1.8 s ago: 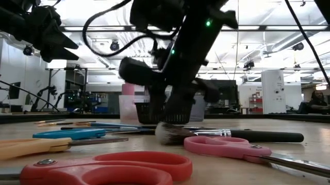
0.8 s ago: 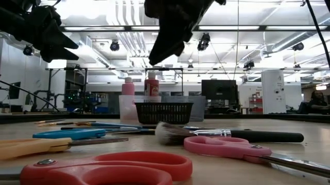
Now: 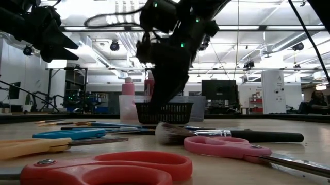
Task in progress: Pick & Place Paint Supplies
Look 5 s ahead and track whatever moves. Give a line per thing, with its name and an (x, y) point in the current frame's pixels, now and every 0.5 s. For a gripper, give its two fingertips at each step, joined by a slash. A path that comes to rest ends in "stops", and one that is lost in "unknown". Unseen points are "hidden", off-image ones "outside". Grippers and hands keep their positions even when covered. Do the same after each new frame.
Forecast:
thin black paintbrush: (168, 127) (168, 127) (168, 127) (168, 127) (168, 126) (168, 122) (168, 92) (172, 88) (176, 84) (180, 80) (178, 89)
robot's right gripper: (151, 112)/(153, 113) (149, 123)/(151, 123) (153, 127)/(154, 128) (154, 128)/(155, 128) (155, 128)/(155, 128) (155, 121)/(155, 121) (157, 89)/(158, 89) (171, 52)/(172, 52) (175, 55)/(175, 56) (174, 80)/(175, 80) (173, 100)/(174, 100)

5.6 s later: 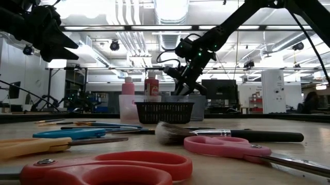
robot's right gripper: (173, 99)/(175, 100) (172, 98)/(175, 100) (172, 98)/(175, 100) (170, 94)/(173, 96) (169, 94)/(172, 96) (169, 94)/(172, 96) (170, 72)/(172, 74) (171, 53)/(174, 56) (170, 48)/(172, 51) (182, 48)/(183, 51) (199, 49)/(199, 52)

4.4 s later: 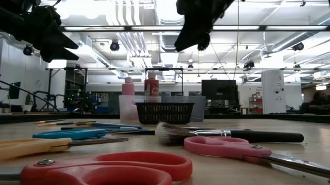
robot's right gripper: (176, 47)/(177, 50) (197, 49)/(197, 52) (205, 52)/(205, 55) (211, 51)/(211, 56) (225, 64)/(224, 68) (219, 87)/(220, 91) (200, 114)/(202, 115) (217, 124)/(218, 124) (213, 128)/(215, 128) (217, 136)/(219, 135) (218, 137)/(219, 136)

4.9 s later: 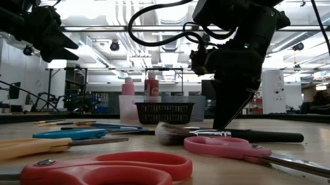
black brush with silver ferrule: (225, 129) (226, 129) (226, 128) (219, 103) (204, 73) (196, 77) (191, 89) (187, 99) hidden hidden hidden
robot's right gripper: (217, 137)/(219, 136) (218, 137)/(219, 137) (216, 132)/(216, 132) (208, 106)/(208, 106) (197, 68)/(197, 68) (185, 63)/(186, 63) (182, 87)/(183, 87) (183, 97)/(184, 97) (183, 97)/(187, 98) (181, 87)/(185, 90) (189, 62)/(192, 64)

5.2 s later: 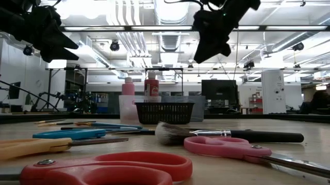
black brush with small round tip: (209, 130) (209, 130) (209, 130) (209, 130) (209, 130) (209, 130) (210, 130) (211, 108) (200, 82) (193, 70) (189, 75)
robot's right gripper: (195, 60)/(197, 62) (202, 72)/(204, 74) (197, 86)/(201, 89) (190, 111)/(195, 113) (188, 131)/(192, 131) (193, 133)/(193, 133) (193, 132)/(193, 132) (194, 108)/(194, 108) (187, 78)/(187, 79) (188, 68)/(188, 69) (181, 66)/(181, 67)

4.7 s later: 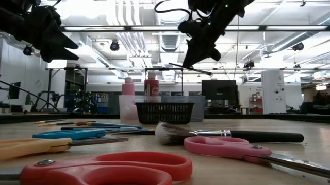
black brush with small round tip: (191, 69) (188, 80) (185, 90) (186, 98) hidden hidden hidden hidden hidden hidden hidden
robot's right gripper: (183, 67)/(184, 67) (180, 72)/(181, 72) (183, 90)/(183, 90) (184, 97)/(184, 97) (183, 98)/(187, 99) (180, 95)/(184, 97) (180, 74)/(183, 76) (205, 51)/(207, 54) (245, 40)/(243, 46) (242, 52)/(240, 59) (233, 83)/(230, 88)

